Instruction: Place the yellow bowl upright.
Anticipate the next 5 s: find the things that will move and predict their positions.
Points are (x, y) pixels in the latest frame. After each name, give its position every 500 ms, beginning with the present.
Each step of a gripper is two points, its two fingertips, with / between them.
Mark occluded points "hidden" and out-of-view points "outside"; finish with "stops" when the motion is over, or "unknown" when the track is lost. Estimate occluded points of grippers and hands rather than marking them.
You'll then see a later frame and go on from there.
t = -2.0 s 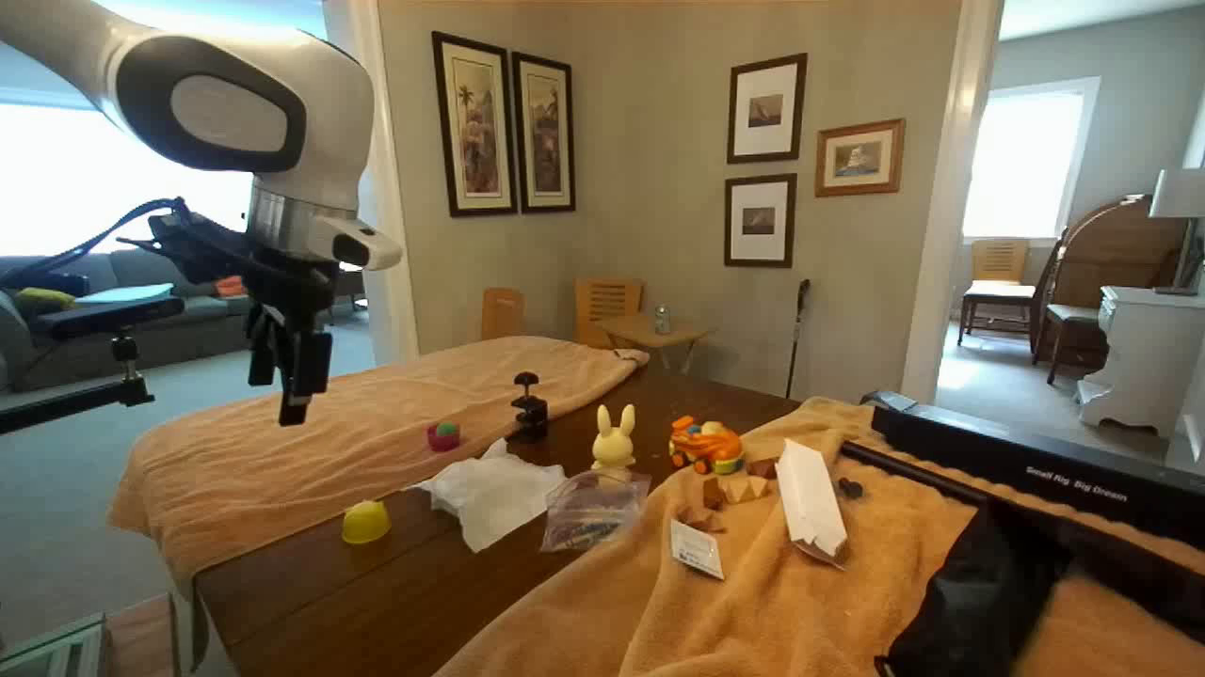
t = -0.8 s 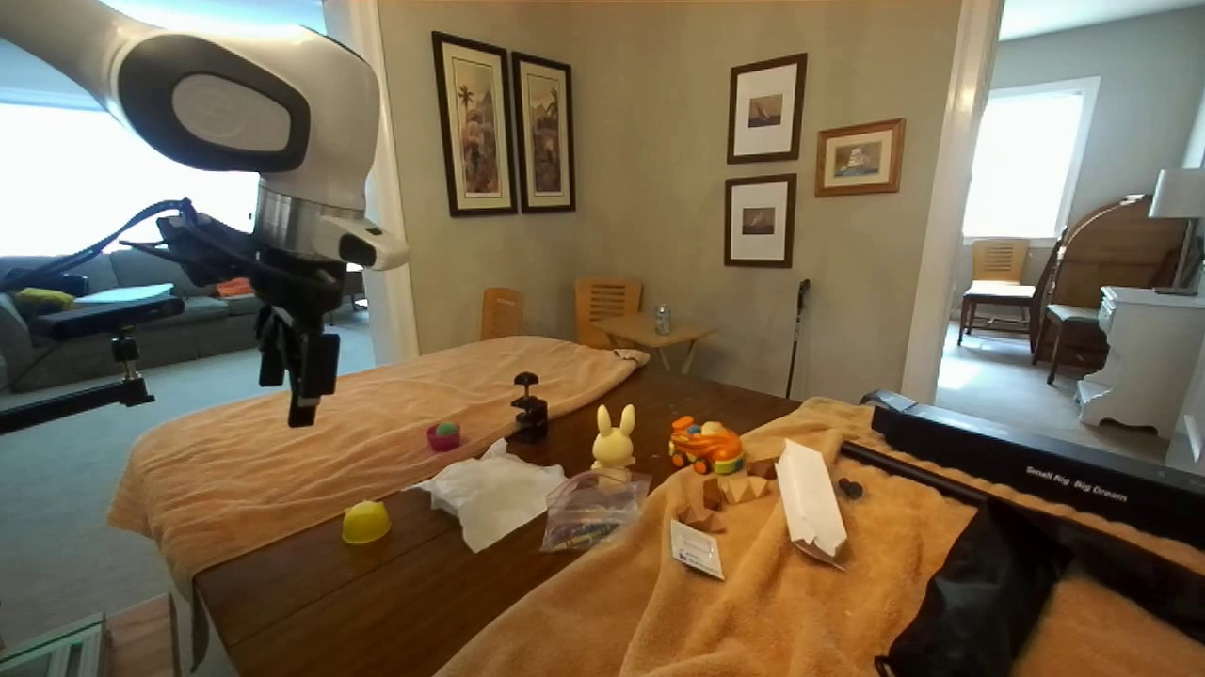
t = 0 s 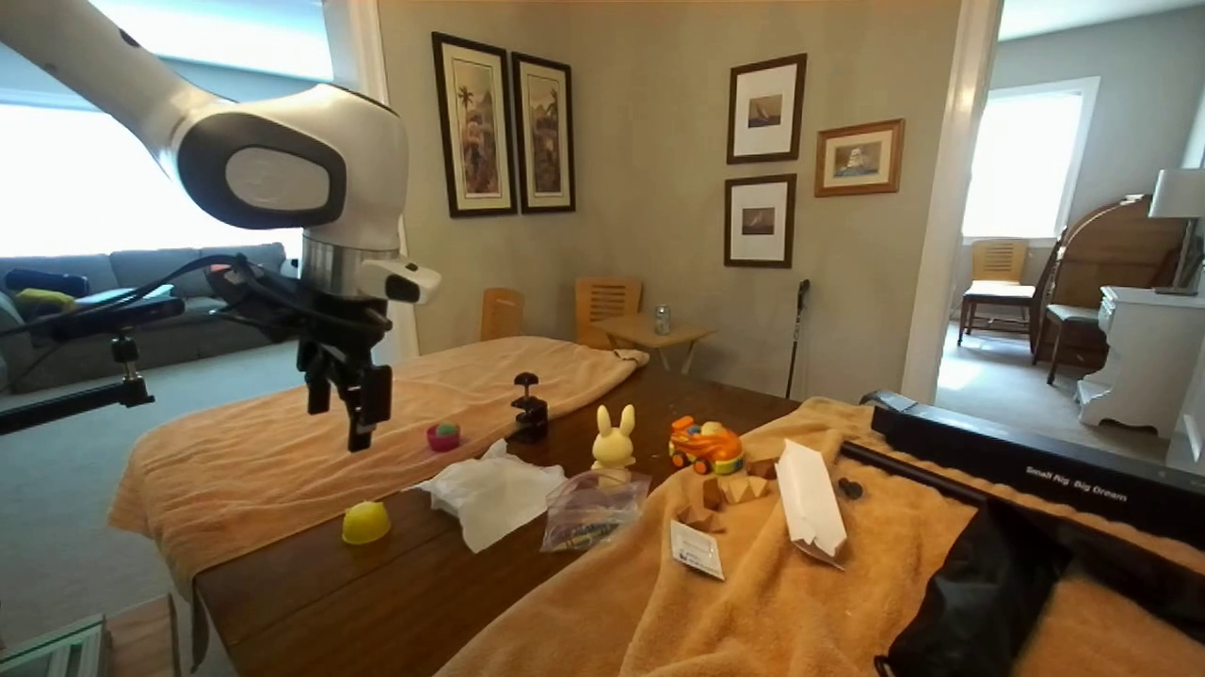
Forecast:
gripper: (357, 446)/(321, 412) (358, 444)/(321, 409) (359, 446)/(322, 412) (366, 455)/(326, 425) (366, 478)/(325, 450) (374, 484)/(333, 457) (379, 503)/(337, 476) (377, 507)/(336, 480) (374, 512)/(332, 485) (386, 516)/(344, 491) (388, 515)/(346, 491)

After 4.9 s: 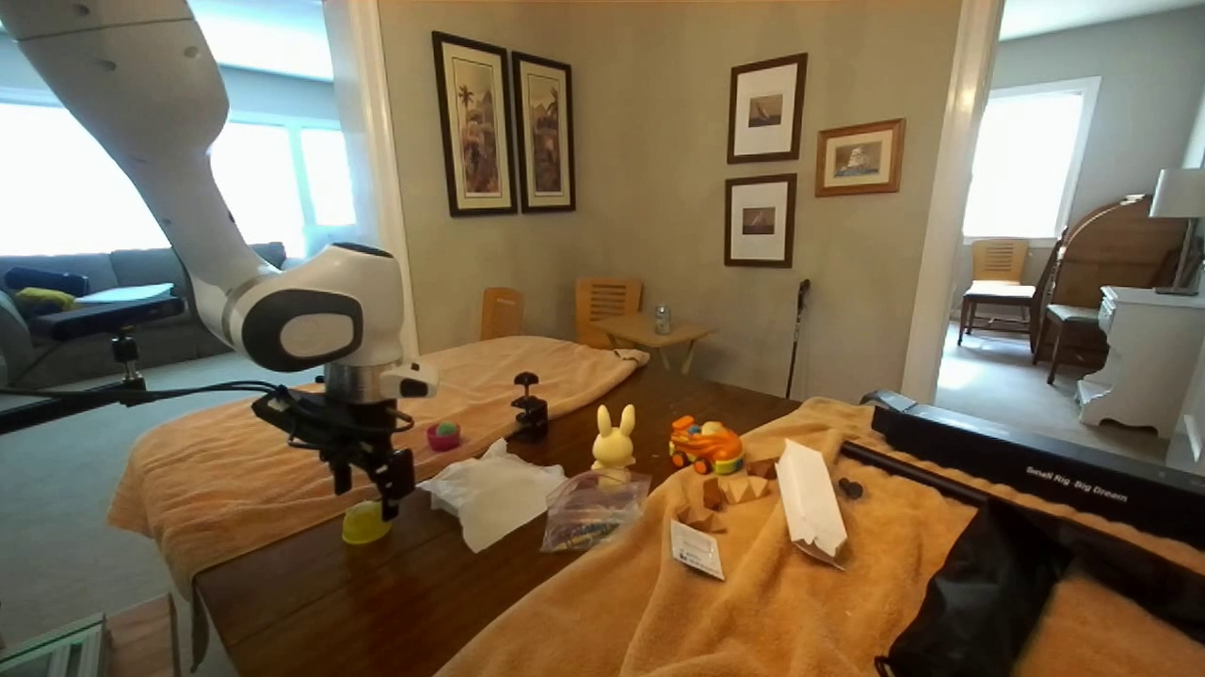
yellow bowl: (365, 523) (365, 523) (360, 519) (372, 512) (416, 468) (432, 484) (439, 491) (435, 492) (423, 517) (411, 529) (401, 536)
gripper: (388, 515)/(346, 491) (385, 522)/(342, 497) (377, 525)/(350, 509) (390, 522)/(361, 510) (436, 465)/(406, 466) (452, 473)/(425, 489) (456, 475)/(432, 503) (450, 461)/(428, 503) (442, 509)/(414, 537) (429, 524)/(400, 535) (419, 530)/(391, 537)

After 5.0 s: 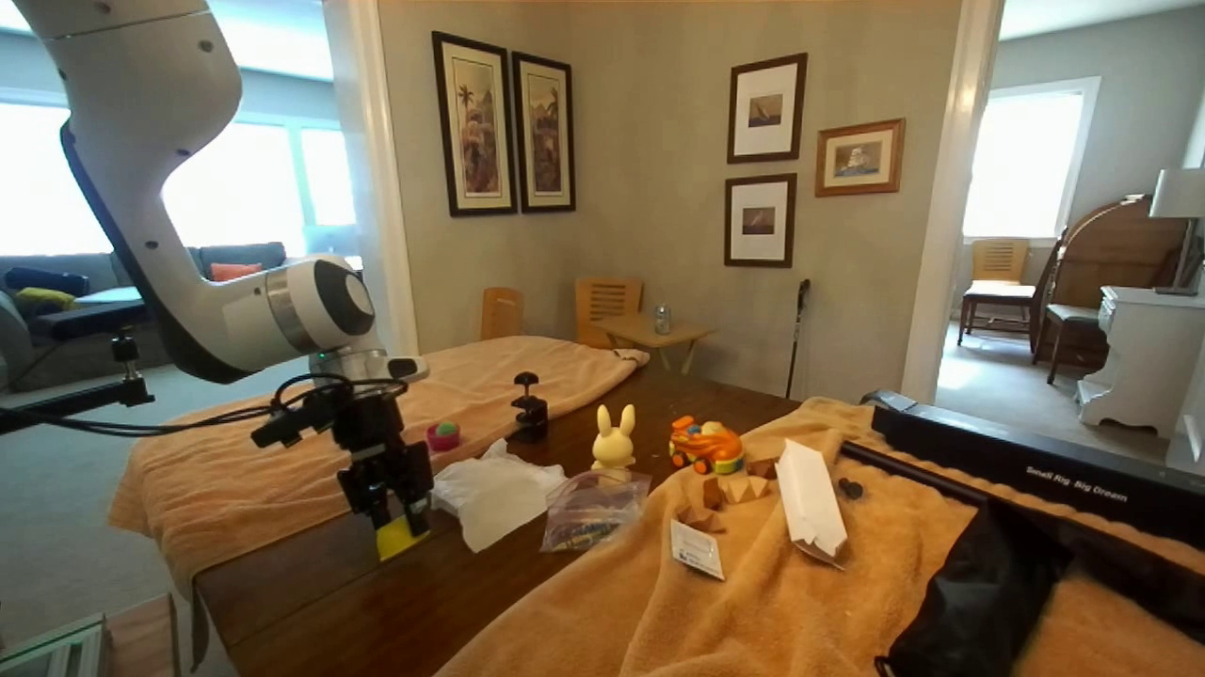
yellow bowl: (401, 536) (414, 535) (437, 522) (453, 522) (446, 514) (429, 517) (427, 511) (437, 507) (447, 517) (452, 531) (458, 532)
gripper: (419, 530)/(391, 537) (427, 534)/(395, 556) (452, 499)/(425, 536) (474, 496)/(451, 533) (469, 505)/(441, 524) (445, 515)/(414, 523) (445, 506)/(413, 519) (455, 490)/(424, 514) (468, 499)/(437, 530) (472, 512)/(441, 549) (477, 508)/(447, 551)

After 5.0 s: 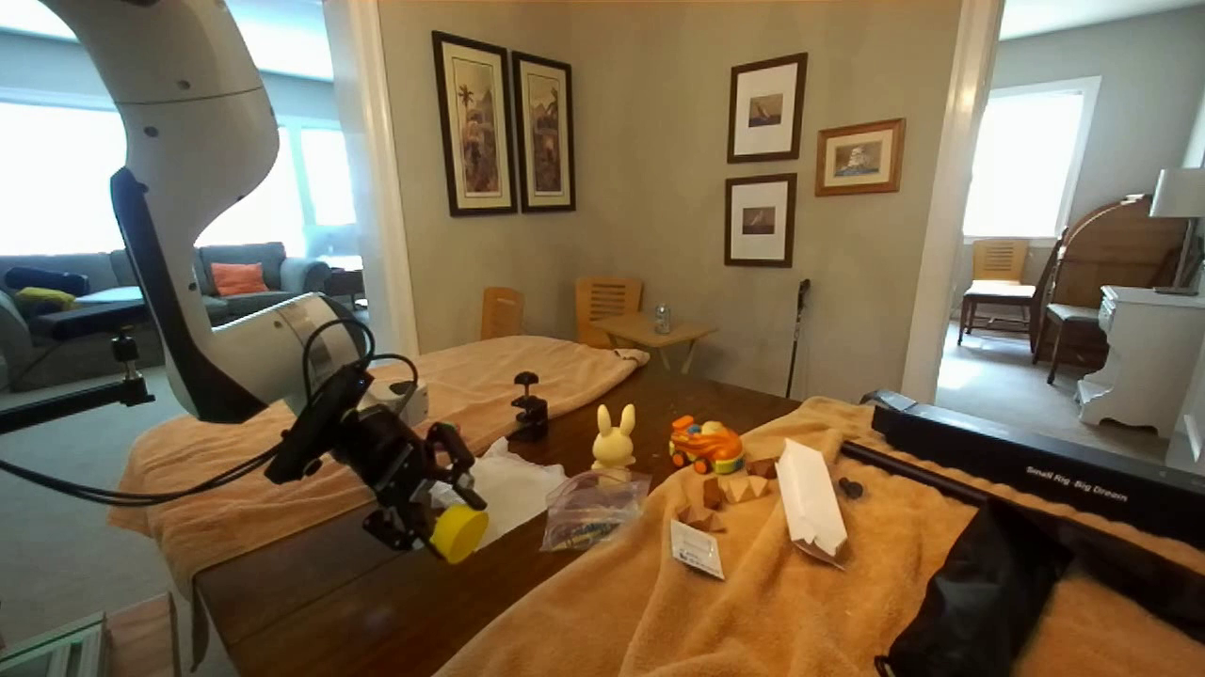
yellow bowl: (458, 532) (461, 539) (461, 507) (455, 469) (454, 492) (452, 533) (434, 557) (422, 572) (423, 567) stops
gripper: (477, 508)/(447, 551) (479, 515)/(449, 560) (480, 492)/(452, 540) (468, 432)/(444, 485) (472, 475)/(444, 525) (474, 506)/(442, 549) (456, 535)/(421, 572) (442, 563)/(406, 591) (441, 567)/(404, 594) (444, 555)/(388, 596) (442, 551)/(384, 592)

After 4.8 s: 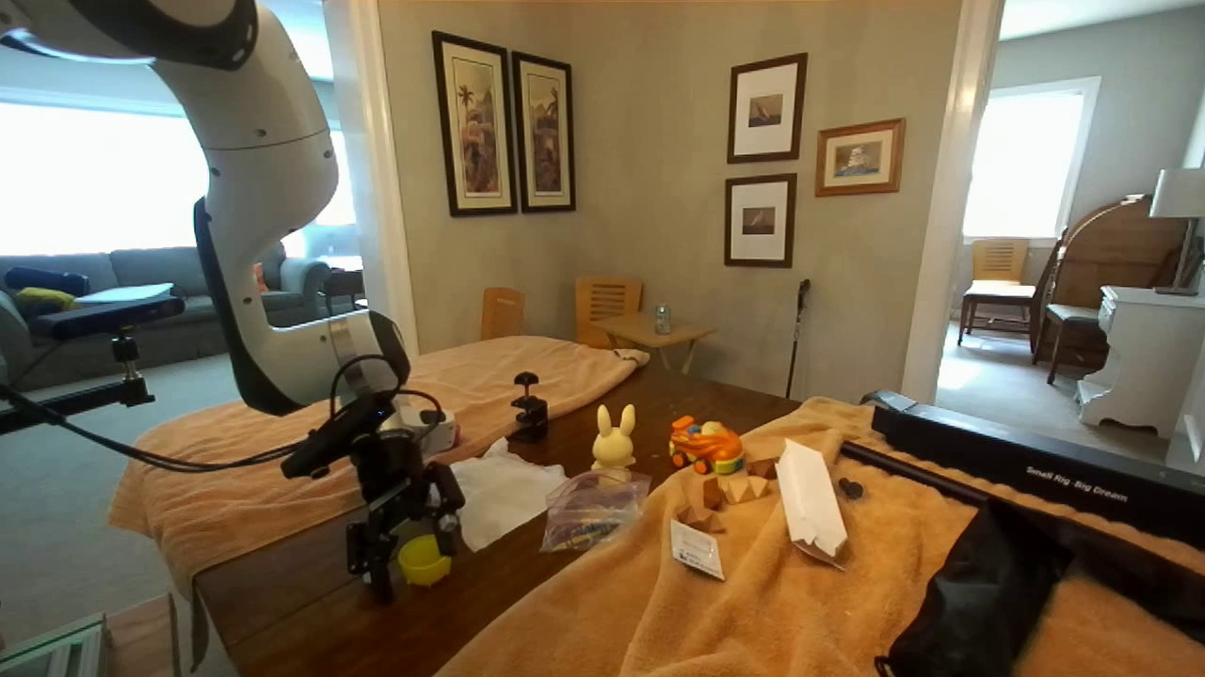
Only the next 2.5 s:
gripper: (445, 554)/(387, 596) (401, 508)/(344, 536) (377, 407)/(331, 426) (427, 390)/(388, 398) (451, 390)/(419, 377) (426, 397)/(401, 369)

